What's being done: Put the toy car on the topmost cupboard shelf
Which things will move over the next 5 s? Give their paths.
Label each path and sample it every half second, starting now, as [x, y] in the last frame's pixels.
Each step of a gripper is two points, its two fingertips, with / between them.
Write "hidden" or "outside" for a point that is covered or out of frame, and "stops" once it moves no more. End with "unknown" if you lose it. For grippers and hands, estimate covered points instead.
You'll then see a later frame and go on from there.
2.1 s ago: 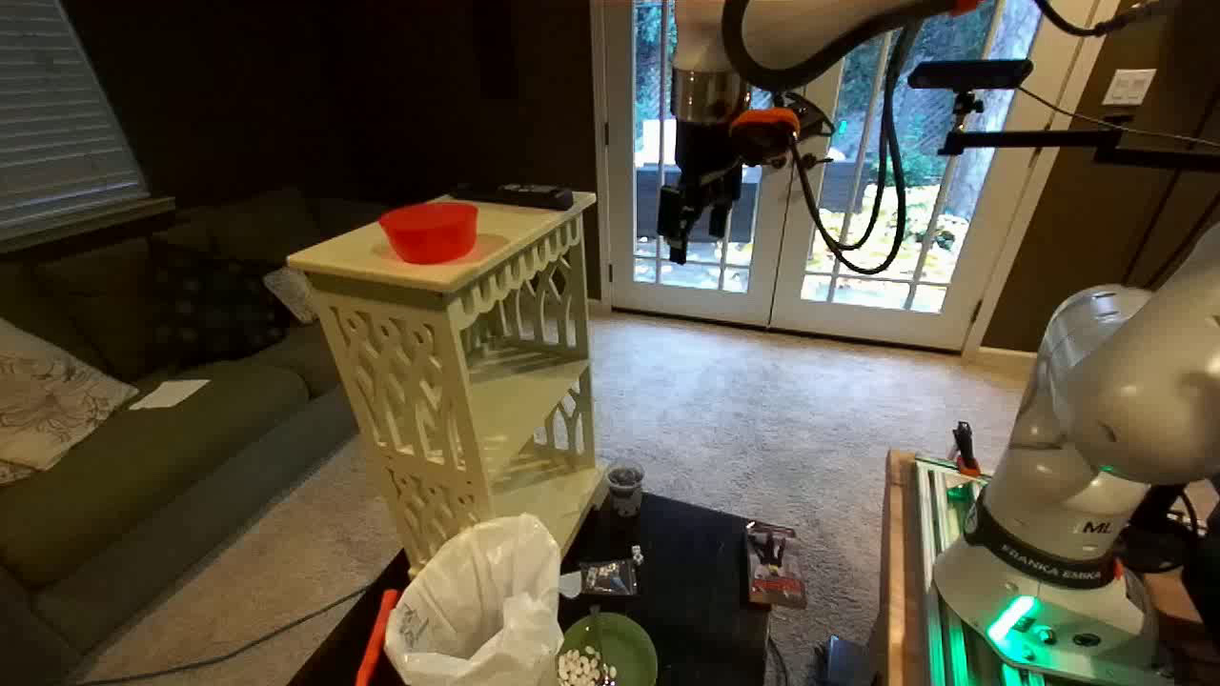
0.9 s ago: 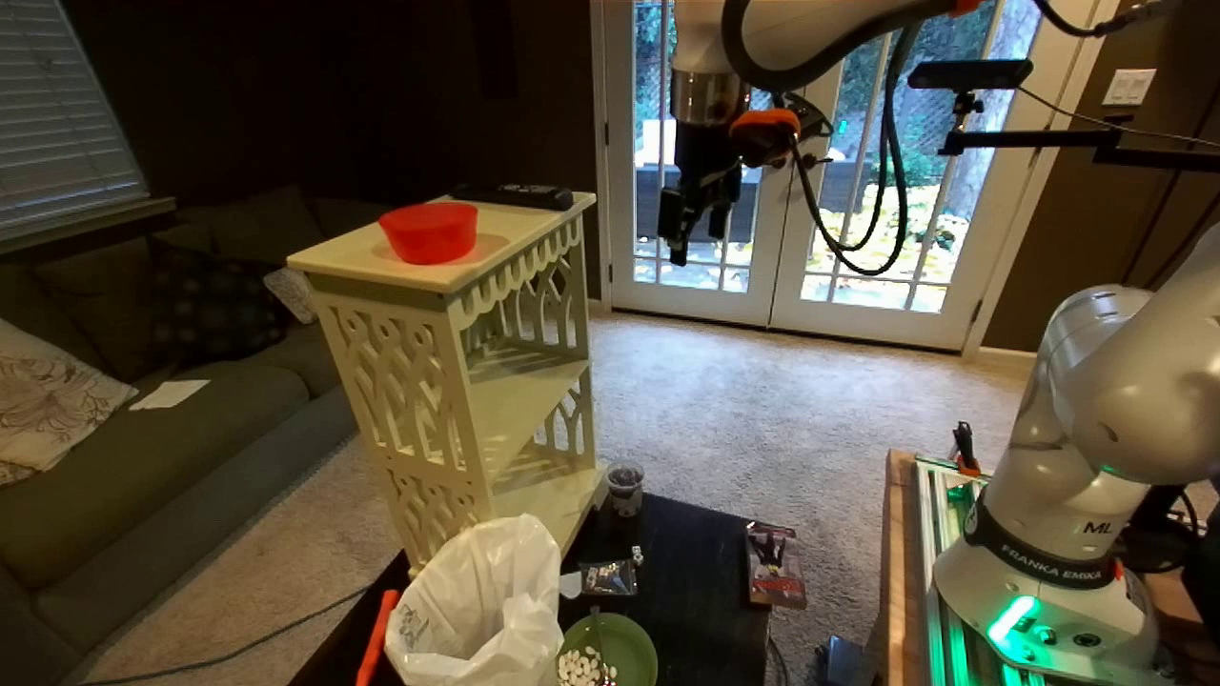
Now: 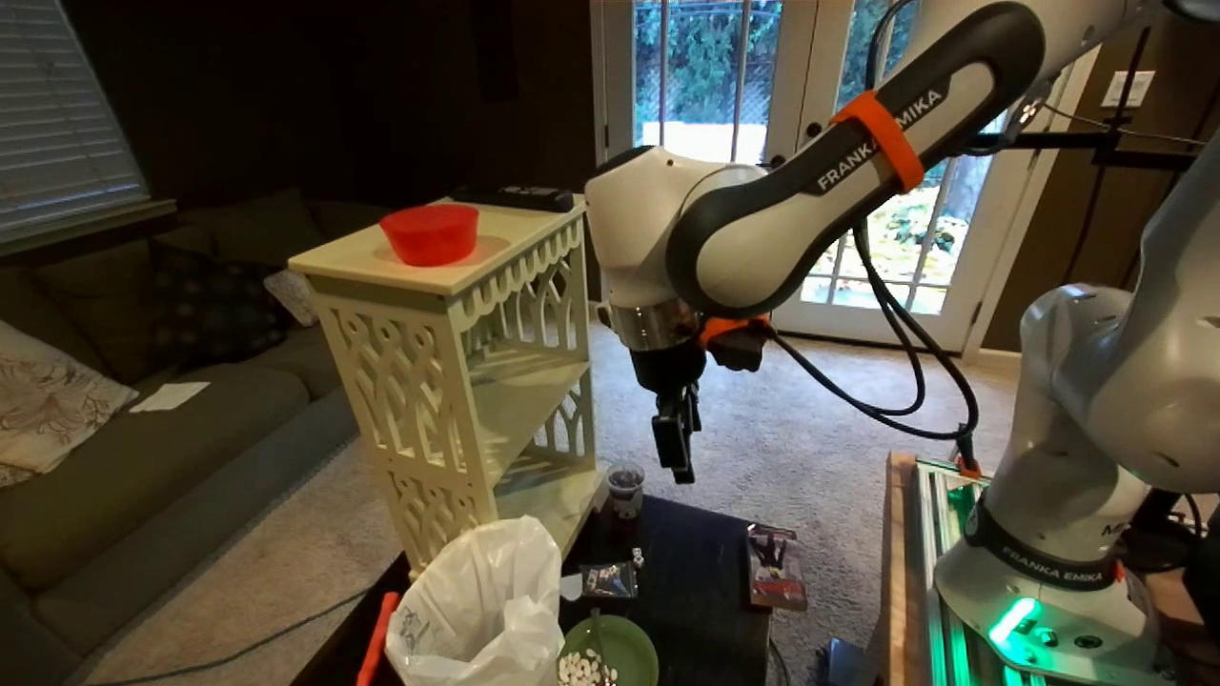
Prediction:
gripper: [691, 426]/[683, 474] [692, 494]/[705, 540] [703, 587]/[732, 634] [698, 599]/[737, 642] outside outside outside outside outside outside outside

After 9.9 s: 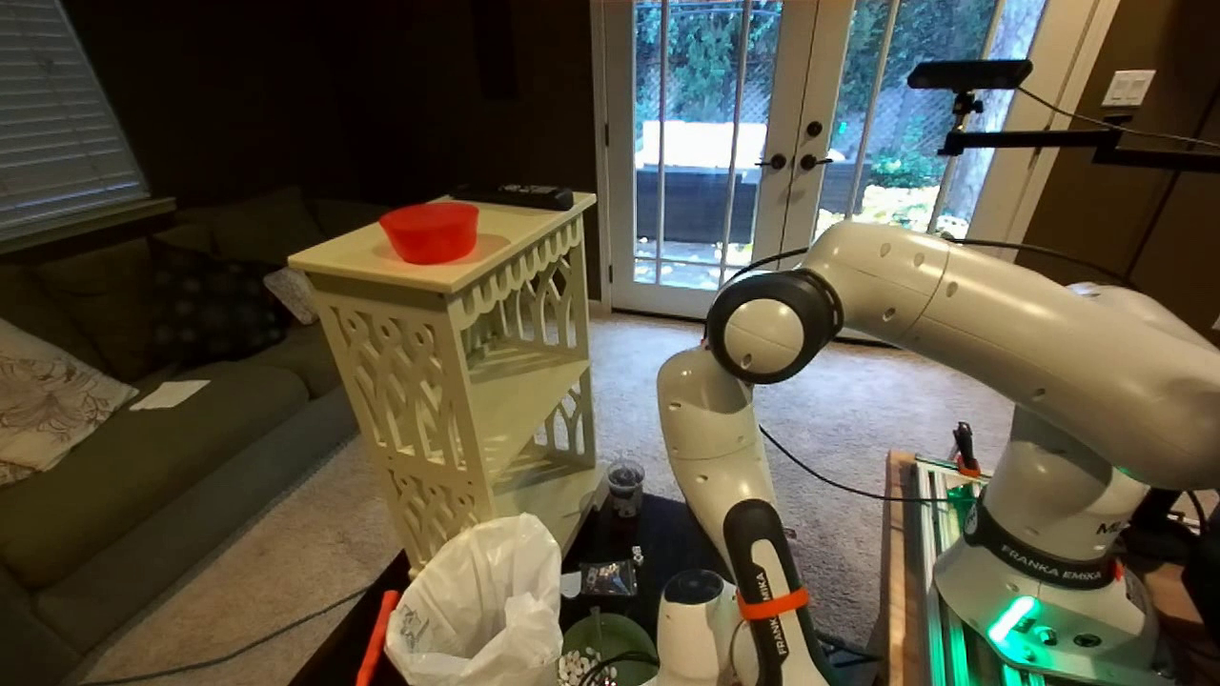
gripper: outside outside outside outside outside outside outside outside [617, 627]/[638, 669] [597, 605]/[613, 648] [573, 504]/[578, 546]

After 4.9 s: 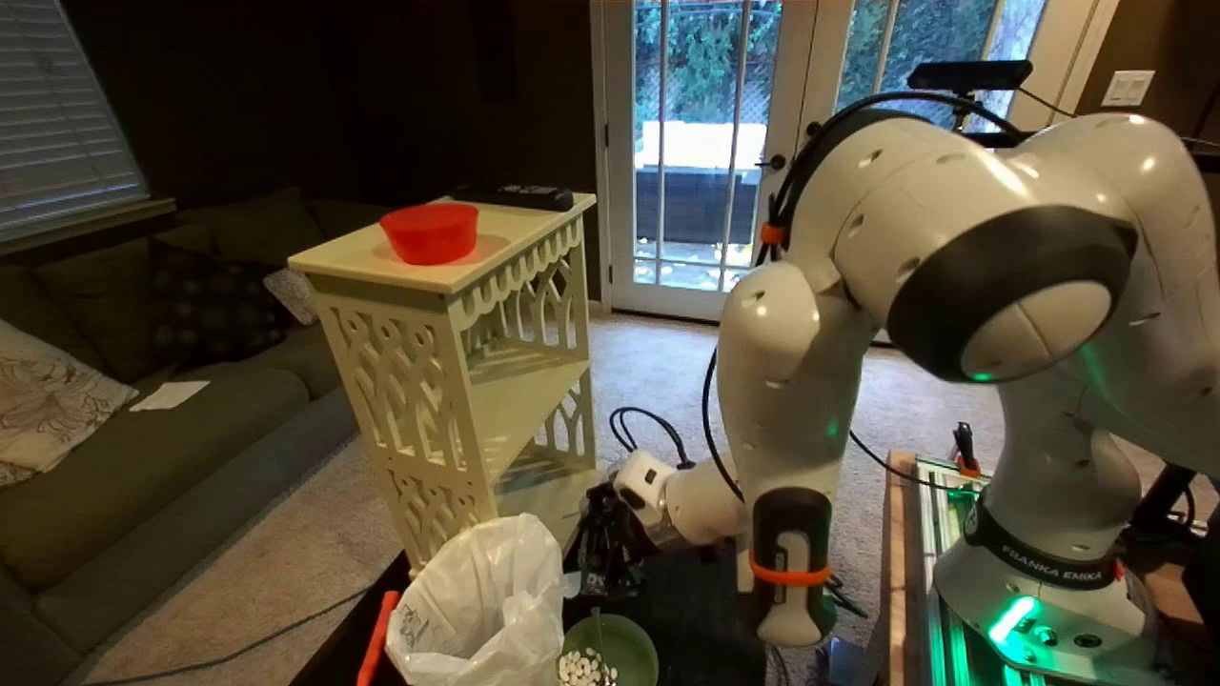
dark toy car: [595, 581] [573, 521] [551, 461] [543, 357] [535, 352] [516, 363] [495, 376] [478, 379] [470, 378] stops
gripper: [579, 533]/[587, 575] [565, 453]/[567, 493] [542, 432]/[541, 471] [544, 326]/[532, 357] [541, 320]/[528, 350] [511, 340]/[498, 368] [497, 345]/[482, 372] [485, 348]/[468, 374] [474, 351]/[456, 377] [477, 341]/[451, 377] [481, 321]/[457, 358]

